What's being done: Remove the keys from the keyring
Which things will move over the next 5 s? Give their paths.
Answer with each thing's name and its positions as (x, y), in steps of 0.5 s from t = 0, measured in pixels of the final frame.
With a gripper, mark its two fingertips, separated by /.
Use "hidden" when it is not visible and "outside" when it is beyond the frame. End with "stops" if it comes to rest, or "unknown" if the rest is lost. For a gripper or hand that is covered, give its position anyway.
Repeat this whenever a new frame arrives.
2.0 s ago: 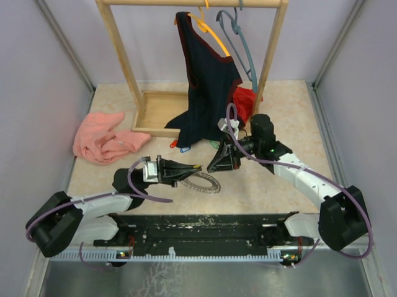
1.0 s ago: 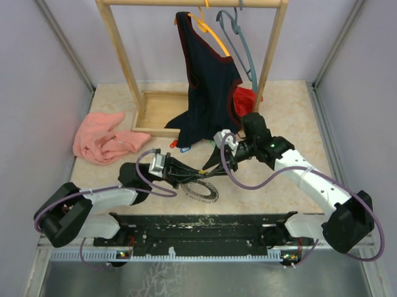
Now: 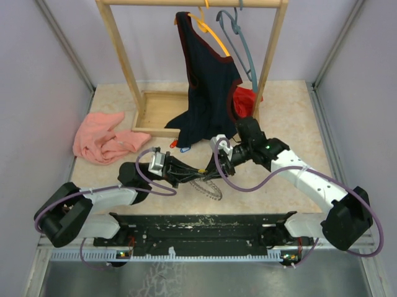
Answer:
large metal keyring with small loops: (205, 188) (203, 191) (203, 195) (205, 187) (202, 175) (202, 169) (203, 163) (202, 162) (196, 161) (192, 161) (201, 162)
key with yellow tag: (202, 171) (201, 172) (196, 173) (194, 171) (192, 165) (191, 155) (195, 147) (193, 143) (187, 139) (189, 137) (195, 142)
robot's left gripper: (205, 174)/(205, 174) (203, 174)/(203, 174) (199, 176)/(199, 176) (197, 175)/(197, 175) (195, 166)/(195, 166) (195, 157)/(195, 157) (198, 148)/(198, 148) (195, 144)/(195, 144) (190, 139)/(190, 139) (193, 139)/(193, 139) (199, 144)/(199, 144)
robot's right gripper: (203, 180)/(201, 177) (202, 179)/(202, 179) (201, 177)/(201, 177) (201, 170)/(200, 170) (198, 162)/(198, 162) (197, 154)/(197, 154) (199, 146)/(199, 146) (201, 144)/(201, 144) (202, 146)/(202, 146) (203, 150)/(202, 145) (205, 149)/(203, 139)

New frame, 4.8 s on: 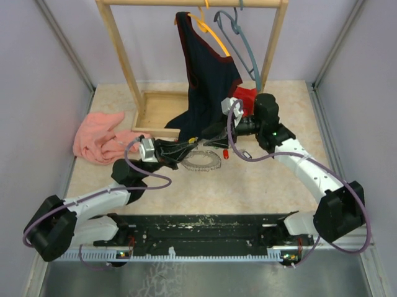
large metal keyring with small loops: (200, 160) (203, 165) (202, 167) (201, 169) (201, 169) (204, 171) (201, 171) (198, 171) (202, 173) (199, 174) (196, 172)
key with yellow tag: (193, 140) (198, 144) (199, 144) (200, 145) (198, 145) (195, 151) (194, 157) (192, 157) (189, 155) (188, 154) (187, 153)
robot's left gripper: (196, 142)/(196, 142) (201, 147)/(201, 147) (202, 147)/(202, 147) (202, 148)/(202, 148) (202, 148)/(202, 148) (197, 155)/(197, 155) (197, 159)/(197, 159) (194, 158)/(194, 158) (193, 155)/(193, 155) stops
robot's right gripper: (203, 143)/(202, 133) (204, 151)/(203, 145) (204, 157)/(203, 151) (200, 159)/(198, 154) (199, 156)/(199, 155) (198, 157)/(198, 157) (201, 160)/(201, 159) (200, 161)/(200, 160) stops

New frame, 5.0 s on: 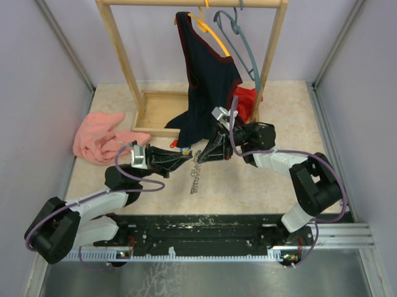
large metal keyring with small loops: (196, 172) (188, 171) (187, 170) (187, 168) (190, 168) (199, 176) (198, 178) (199, 176) (194, 175) (191, 174) (195, 177)
key with yellow tag: (187, 153) (185, 148) (183, 149) (182, 149) (186, 150) (194, 154) stops
robot's left gripper: (191, 153)/(191, 153) (189, 150)/(189, 150) (187, 151)/(187, 151) (187, 151)/(187, 151) (190, 152)/(190, 152) (197, 156)/(197, 156) stops
robot's right gripper: (198, 161)/(197, 161) (201, 168)/(198, 165) (205, 147)/(202, 144) (206, 114)/(204, 111) (211, 135)/(213, 119) (207, 158)/(205, 148) (203, 165)/(201, 158) (198, 167)/(198, 165) (197, 164)/(197, 163) (195, 170)/(195, 168) (207, 168)/(203, 155)

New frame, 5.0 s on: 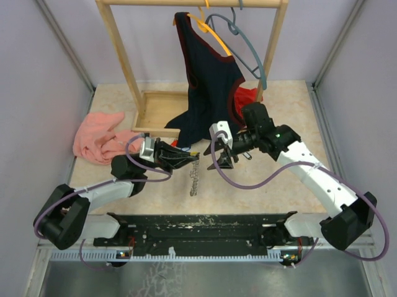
large metal keyring with small loops: (195, 177) (197, 176) (198, 174) (199, 173) (200, 174) (201, 177) (203, 180) stops
key with yellow tag: (195, 154) (196, 153) (197, 152) (197, 151) (197, 152) (199, 158) (200, 162) (200, 163) (201, 163) (201, 163) (204, 160)
robot's left gripper: (198, 157)/(198, 157) (199, 156)/(199, 156) (201, 156)/(201, 156) (201, 155)/(201, 155) (201, 155)/(201, 155) (192, 159)/(194, 172) (194, 160)/(195, 169) (199, 166)/(199, 173) (202, 169)/(202, 176) (203, 173)/(203, 173) (200, 172)/(200, 172)
robot's right gripper: (207, 167)/(204, 154) (201, 160)/(199, 147) (198, 153)/(197, 147) (196, 152)/(196, 150) (196, 151)/(196, 151) (197, 157)/(197, 156) (199, 163)/(199, 162) (200, 163)/(200, 163) (200, 164)/(200, 163) (200, 164)/(200, 163) (204, 159)/(204, 158)

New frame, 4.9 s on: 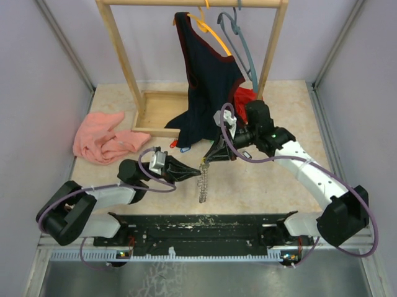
large metal keyring with small loops: (203, 183) (201, 180) (208, 182) (204, 183) (211, 181) (208, 182) (209, 184) (207, 184) (205, 180) (205, 178) (204, 177)
key with yellow tag: (204, 160) (206, 162) (206, 163) (207, 164) (207, 164) (207, 165) (207, 164) (207, 163) (209, 161) (211, 162) (211, 164)
robot's left gripper: (201, 173)/(201, 173) (198, 169)/(198, 169) (201, 170)/(201, 170) (197, 166)/(198, 172) (200, 163)/(201, 171) (205, 167)/(206, 173) (208, 169)/(208, 173) (208, 172)/(208, 172) (206, 170)/(206, 170) (204, 168)/(204, 168) (202, 167)/(202, 167)
robot's right gripper: (204, 160)/(203, 159) (207, 160)/(206, 159) (207, 161)/(206, 161) (207, 162)/(207, 161) (207, 162)/(207, 161) (207, 162)/(207, 161) (207, 162)/(207, 162) (208, 162)/(208, 161) (211, 158)/(211, 157) (211, 160)/(211, 159) (213, 167)/(212, 166)

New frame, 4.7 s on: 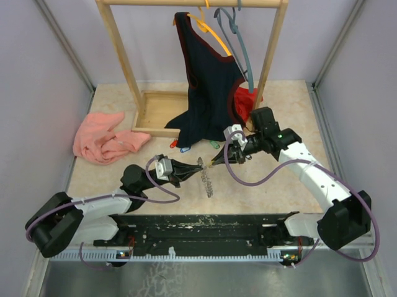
large metal keyring with small loops: (205, 178) (202, 176) (200, 175) (202, 174) (200, 170) (199, 167) (199, 165) (201, 167) (202, 169) stops
key with yellow tag: (211, 164) (212, 164) (212, 164) (211, 162) (209, 160) (208, 158) (208, 156) stops
robot's left gripper: (202, 167)/(202, 167) (203, 167)/(203, 167) (200, 164)/(200, 164) (200, 160)/(200, 160) (197, 156)/(197, 156) (199, 153)/(199, 153) (199, 152)/(199, 152) (199, 153)/(199, 153) (202, 154)/(202, 154) (203, 154)/(204, 154) (200, 156)/(203, 158)
robot's right gripper: (212, 162)/(212, 162) (213, 168)/(212, 167) (212, 164)/(212, 163) (211, 162)/(210, 161) (208, 161)/(208, 160) (206, 159)/(206, 158) (207, 158)/(207, 157) (207, 155)/(206, 155) stops

